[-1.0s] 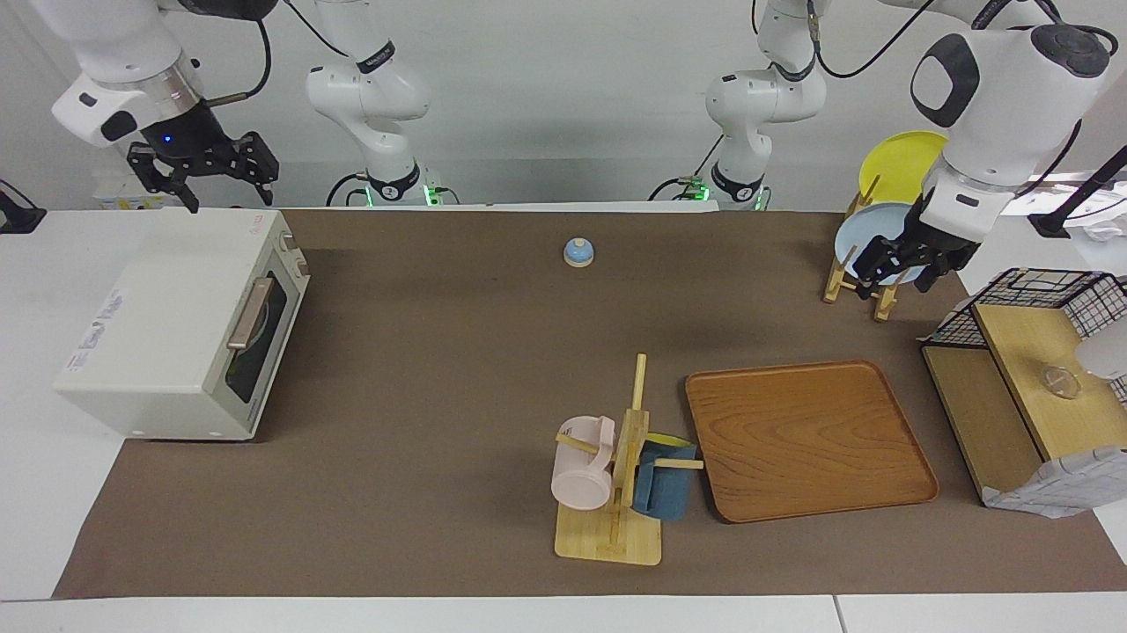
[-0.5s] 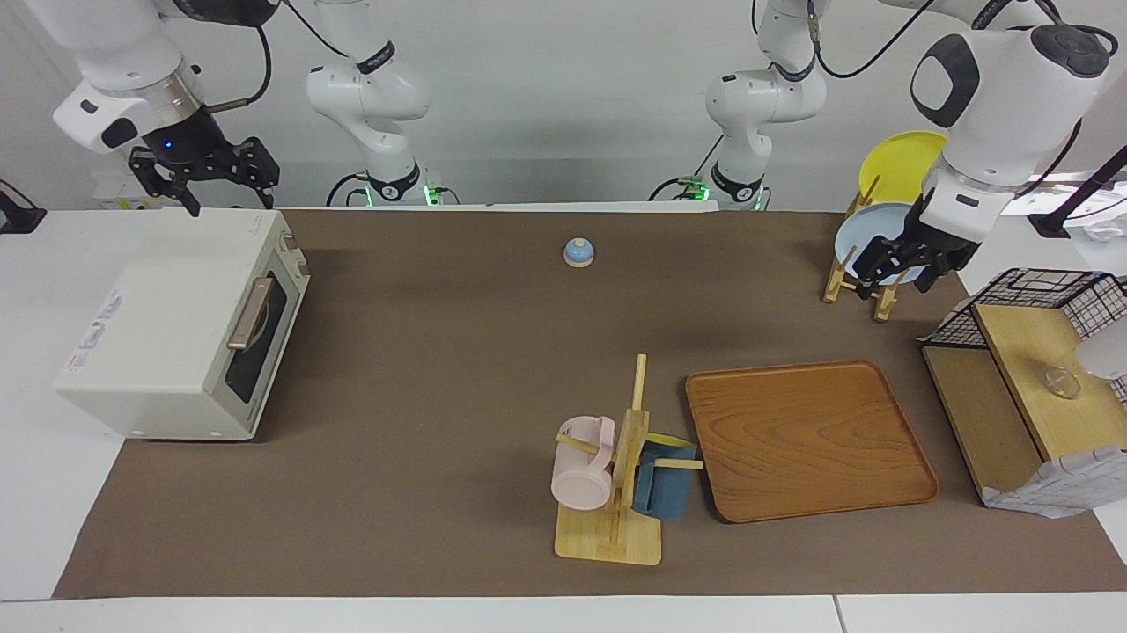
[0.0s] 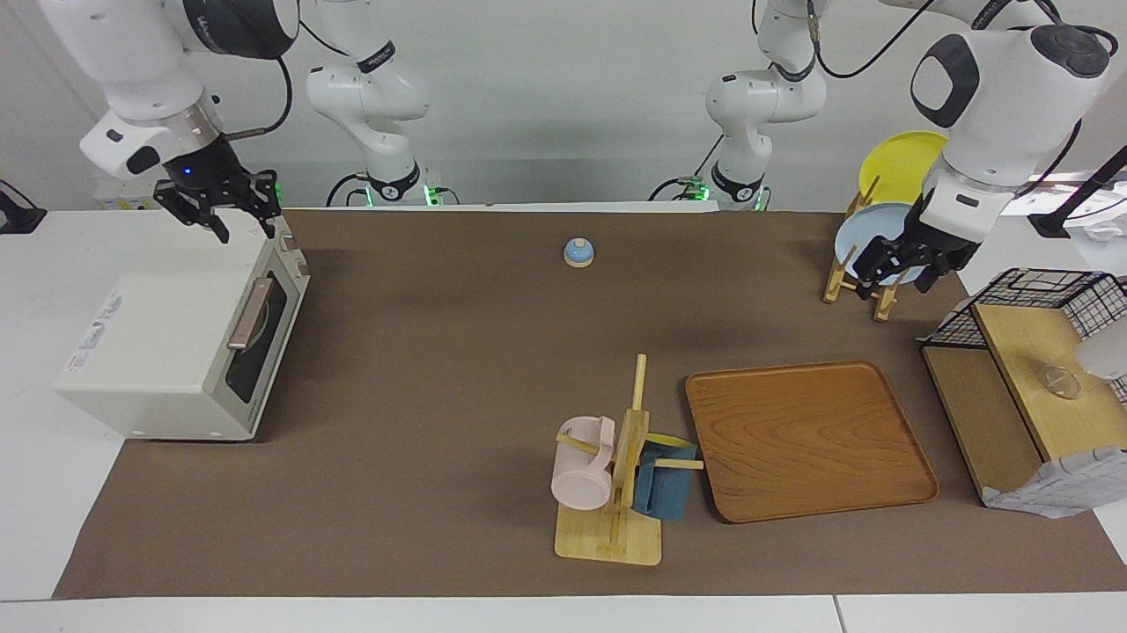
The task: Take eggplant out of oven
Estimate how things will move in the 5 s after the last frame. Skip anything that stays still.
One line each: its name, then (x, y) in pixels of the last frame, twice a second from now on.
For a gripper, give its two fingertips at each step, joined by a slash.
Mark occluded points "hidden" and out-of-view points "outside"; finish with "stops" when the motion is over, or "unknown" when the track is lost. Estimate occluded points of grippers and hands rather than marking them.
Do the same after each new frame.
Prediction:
toaster oven door: (259, 336) (259, 336) (271, 341) (298, 351) (317, 361) stops
green plate: hidden hidden hidden hidden (241, 327) (241, 327) (246, 329) (252, 332) (262, 336) (329, 334) (468, 324)
dark purple eggplant: hidden hidden hidden hidden hidden hidden (280, 346) (283, 347) (291, 349) (339, 347) (438, 341)
robot's left gripper: (866, 295)/(920, 287) (866, 295)/(920, 287) (866, 295)/(920, 287) (866, 295)/(920, 287) (866, 295)/(920, 287) (854, 286)/(908, 279) (866, 283)/(918, 273) (870, 282)/(922, 273) (872, 282)/(924, 273) (885, 282)/(934, 271) (869, 291)/(916, 280)
robot's right gripper: (223, 236)/(270, 231) (253, 304)/(254, 304) (250, 310)/(251, 310) (328, 339)/(329, 339) (366, 377)/(368, 376) (353, 367)/(380, 365) (309, 330)/(336, 331) (314, 329)/(339, 329) (315, 328)/(325, 328) (371, 326)/(373, 326) (520, 315)/(522, 315)

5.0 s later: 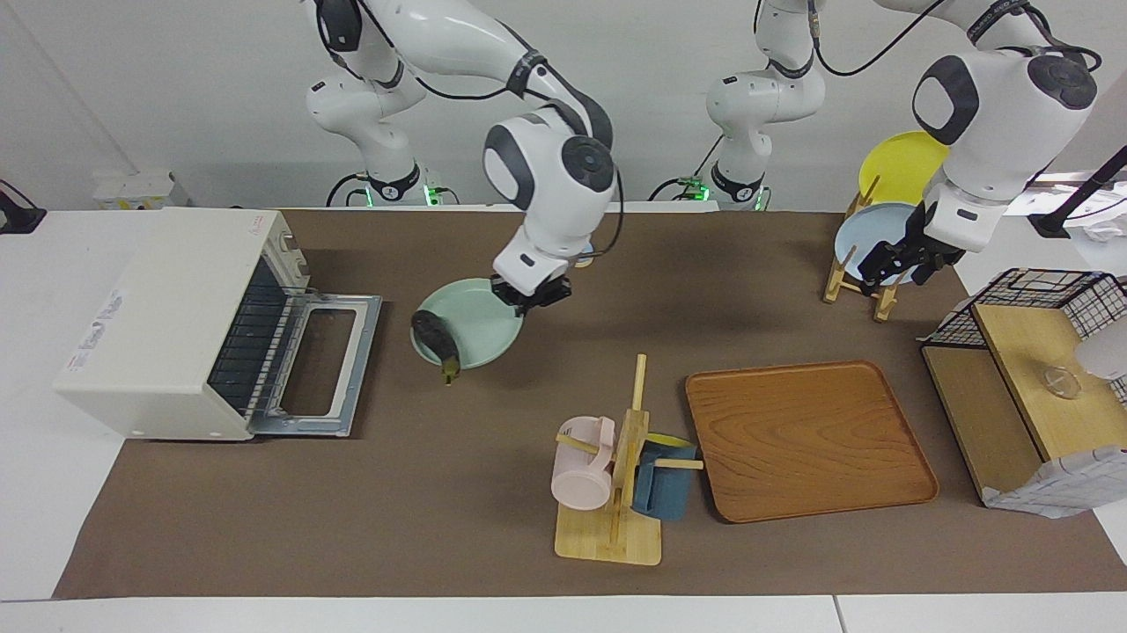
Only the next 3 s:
green plate: (467, 324) (571, 345) (588, 348) stops
dark purple eggplant: (437, 341) (559, 350) (586, 348) (586, 348) (586, 348) (619, 356) (674, 369)
robot's left gripper: (869, 291)/(917, 280) (856, 308)/(901, 297) (839, 316)/(883, 306) (699, 339)/(740, 324) (574, 352)/(608, 331) (589, 353)/(603, 344) (738, 398)/(753, 391)
robot's right gripper: (518, 314)/(520, 314) (615, 335)/(617, 335) (645, 347)/(665, 348) (485, 360)/(509, 361) (402, 363)/(408, 363) (376, 366)/(381, 365) (366, 363)/(370, 362)

